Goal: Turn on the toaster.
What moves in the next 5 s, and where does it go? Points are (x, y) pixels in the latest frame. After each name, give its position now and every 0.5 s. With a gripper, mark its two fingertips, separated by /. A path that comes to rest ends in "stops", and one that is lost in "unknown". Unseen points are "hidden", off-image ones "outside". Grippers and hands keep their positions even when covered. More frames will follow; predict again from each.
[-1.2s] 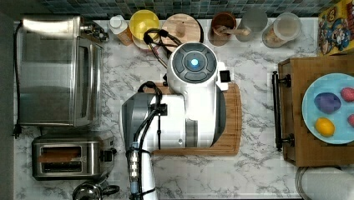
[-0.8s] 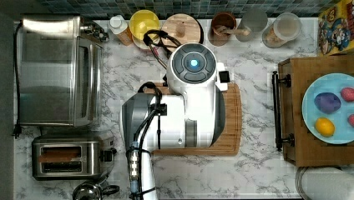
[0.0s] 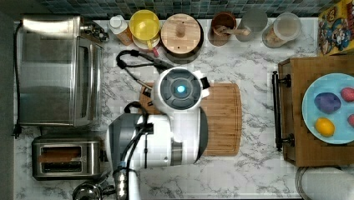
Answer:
gripper: (168, 99)/(163, 97) (137, 117)/(132, 115) (120, 141)/(115, 141) (115, 147)/(109, 147) (108, 151)/(103, 152) (106, 157)/(100, 157) (108, 156)/(104, 156) (115, 152)/(110, 153) (116, 153)/(110, 154) (116, 150)/(112, 151) (116, 148)/(111, 148)

